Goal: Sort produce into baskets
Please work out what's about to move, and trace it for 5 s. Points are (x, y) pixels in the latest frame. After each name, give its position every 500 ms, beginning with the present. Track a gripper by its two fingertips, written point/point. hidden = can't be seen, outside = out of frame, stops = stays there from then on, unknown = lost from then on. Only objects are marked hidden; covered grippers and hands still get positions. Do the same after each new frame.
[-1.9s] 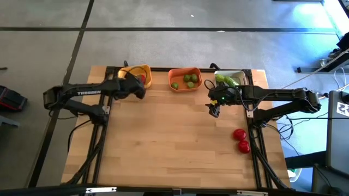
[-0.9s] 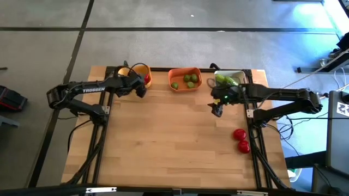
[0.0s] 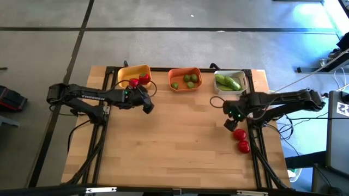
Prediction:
robot's right gripper: (228, 126)/(234, 119) (232, 133)/(239, 126) (233, 136)/(240, 128) (235, 137)/(241, 129) (236, 139)/(241, 130) (228, 130)/(231, 121) (218, 127)/(220, 117) (223, 133)/(225, 120) (242, 140)/(244, 127) (242, 142)/(244, 128) (244, 143)/(247, 130)

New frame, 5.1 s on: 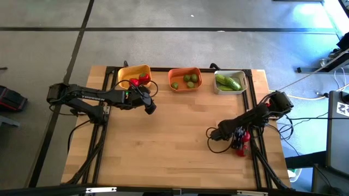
red tomato: (244, 136) (228, 125) (213, 114) (202, 108) (196, 106) (190, 104) (184, 106) (180, 107) (178, 108) stops
robot's left gripper: (145, 92)/(154, 100) (146, 91)/(155, 99) (146, 91)/(155, 99) (150, 91)/(159, 99) (159, 95)/(165, 106) (164, 98)/(169, 109) (172, 101)/(176, 112) (176, 101)/(180, 110) (179, 102)/(182, 112) stops
robot's right gripper: (244, 143)/(246, 131) (238, 135)/(239, 128) (215, 115)/(215, 109) (203, 111)/(205, 104) (195, 110)/(197, 103) (191, 107)/(193, 99) (183, 109)/(184, 101) (182, 111)/(182, 103) (179, 114)/(179, 105) (178, 113)/(179, 104) (183, 119)/(183, 106)

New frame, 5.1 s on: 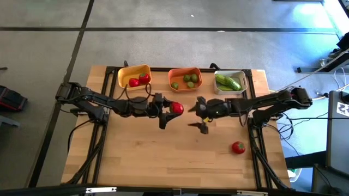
red tomato: (177, 109) (163, 98) (149, 87) (137, 78) hidden hidden hidden hidden (135, 76) stops
red tomato: (134, 82) hidden hidden hidden (134, 83) (134, 83) (132, 83) (129, 83) stops
robot's left gripper: (179, 104)/(180, 113) (173, 104)/(177, 112) (151, 94)/(158, 100) (130, 74)/(141, 78) (131, 70)/(141, 74) (131, 70)/(141, 74) (131, 70)/(142, 75) (140, 75)/(151, 82) (151, 87)/(160, 96) (161, 94)/(168, 105) (162, 96)/(168, 108)
robot's right gripper: (187, 123)/(187, 111) (199, 125)/(201, 114) (200, 124)/(204, 115) (199, 123)/(202, 114) (199, 123)/(202, 114) (198, 123)/(202, 114) (197, 122)/(201, 113) (198, 123)/(201, 113) (196, 123)/(199, 114) (196, 126)/(198, 115) (207, 140)/(208, 128)

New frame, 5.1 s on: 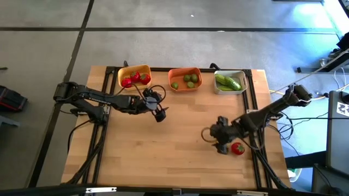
red tomato: (238, 148) hidden (238, 148) (232, 146) (224, 138) (215, 124) (206, 113) (196, 111) (187, 111) (180, 111) (177, 112)
robot's left gripper: (162, 96)/(168, 108) (162, 96)/(169, 108) (162, 96)/(169, 107) (162, 96)/(169, 107) (165, 96)/(172, 107) (170, 100)/(175, 114) (171, 99)/(174, 114) (171, 99)/(174, 113) (174, 100)/(176, 115) (178, 104)/(180, 120) (179, 104)/(181, 118)
robot's right gripper: (211, 144)/(212, 131) (230, 152)/(233, 140) (236, 155)/(241, 144) (235, 152)/(239, 143) (224, 144)/(227, 136) (214, 128)/(217, 120) (206, 116)/(208, 108) (195, 113)/(197, 106) (188, 115)/(188, 108) (181, 114)/(179, 107) (177, 114)/(176, 107)

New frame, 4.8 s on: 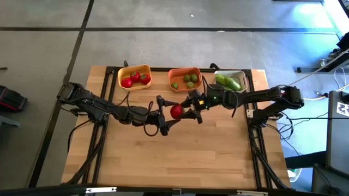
red tomato: (177, 112) (176, 112) (174, 111) (168, 105) hidden hidden hidden hidden (133, 83) stops
robot's left gripper: (179, 104)/(181, 119) (179, 105)/(181, 117) (178, 105)/(180, 118) (170, 99)/(175, 110) (143, 88)/(152, 94) (131, 82)/(141, 85) (130, 80)/(140, 83) (129, 82)/(138, 85) (128, 82)/(137, 84) (127, 81)/(138, 84) (125, 78)/(136, 81)
robot's right gripper: (178, 114)/(177, 108) (177, 113)/(175, 107) (186, 114)/(185, 104) (204, 112)/(209, 103) (206, 116)/(211, 107) (204, 115)/(209, 106) stops

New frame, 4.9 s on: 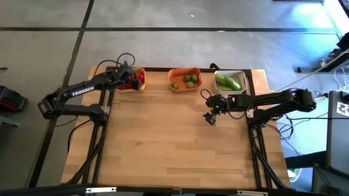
robot's left gripper: (124, 78)/(135, 81) (143, 82)/(148, 87) (161, 102)/(161, 102) (162, 113)/(162, 113) (155, 111)/(155, 112) (154, 113)/(154, 114) (145, 114)/(145, 115) (140, 113)/(140, 114) (138, 111)/(138, 112) stops
robot's right gripper: (203, 115)/(208, 107) (203, 115)/(208, 107) (202, 113)/(204, 108) (210, 105)/(210, 104) (219, 107)/(219, 105) stops

